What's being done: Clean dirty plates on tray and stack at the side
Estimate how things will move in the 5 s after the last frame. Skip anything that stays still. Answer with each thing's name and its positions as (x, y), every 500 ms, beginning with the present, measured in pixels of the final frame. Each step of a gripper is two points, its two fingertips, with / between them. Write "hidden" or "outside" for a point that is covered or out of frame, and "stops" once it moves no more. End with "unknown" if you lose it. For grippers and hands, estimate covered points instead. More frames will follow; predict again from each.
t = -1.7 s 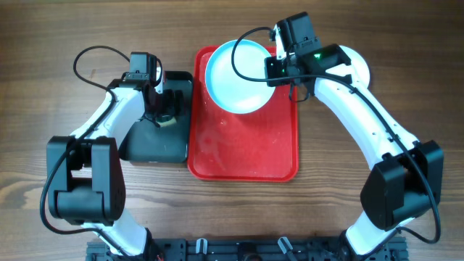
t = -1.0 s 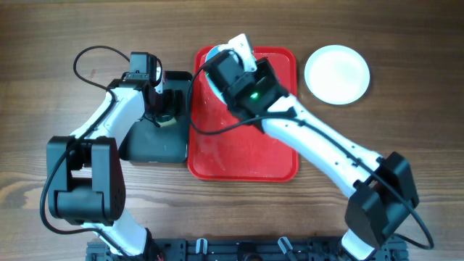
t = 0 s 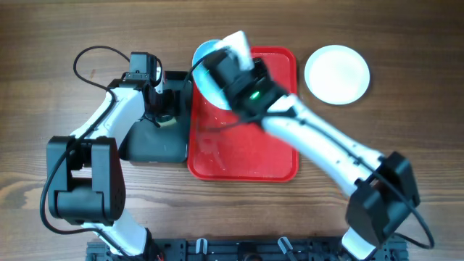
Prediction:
light blue plate: (221, 75) (287, 65) (354, 56) (340, 70) (337, 74) stops
robot's right gripper: (253, 63)/(253, 63) (338, 46)/(339, 46) (383, 69)/(383, 69) (368, 82)/(368, 83) (345, 82)/(361, 90) (284, 93)/(313, 97) (279, 53)/(307, 53) (279, 52)/(307, 52) (223, 56)/(254, 41) (249, 32)/outside (327, 63)/(391, 25)

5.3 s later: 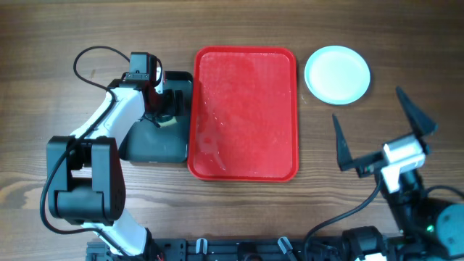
robot's left gripper: (151, 111)/(182, 107) (151, 111)/(182, 107) (151, 111)/(182, 107) (151, 111)/(182, 107) (151, 111)/(182, 107) (151, 111)/(182, 107) (151, 111)/(182, 107) (151, 111)/(182, 107) (138, 85)/(173, 81) (115, 71)/(158, 68) (104, 78)/(151, 78)
robot's right gripper: (334, 113)/(393, 88) (329, 139)/(383, 124) (313, 140)/(355, 123) (307, 145)/(345, 128) stops

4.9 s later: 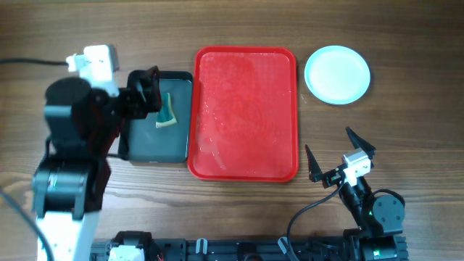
robot's left gripper: (109, 73)/(154, 71) (91, 113)/(141, 115) (78, 172)/(132, 177) (77, 193)/(132, 201) (76, 211)/(130, 222) (62, 166)/(124, 186) (94, 134)/(146, 153) (107, 128)/(154, 142) (127, 128)/(166, 135) (124, 139)/(161, 137) (124, 139)/(160, 137)

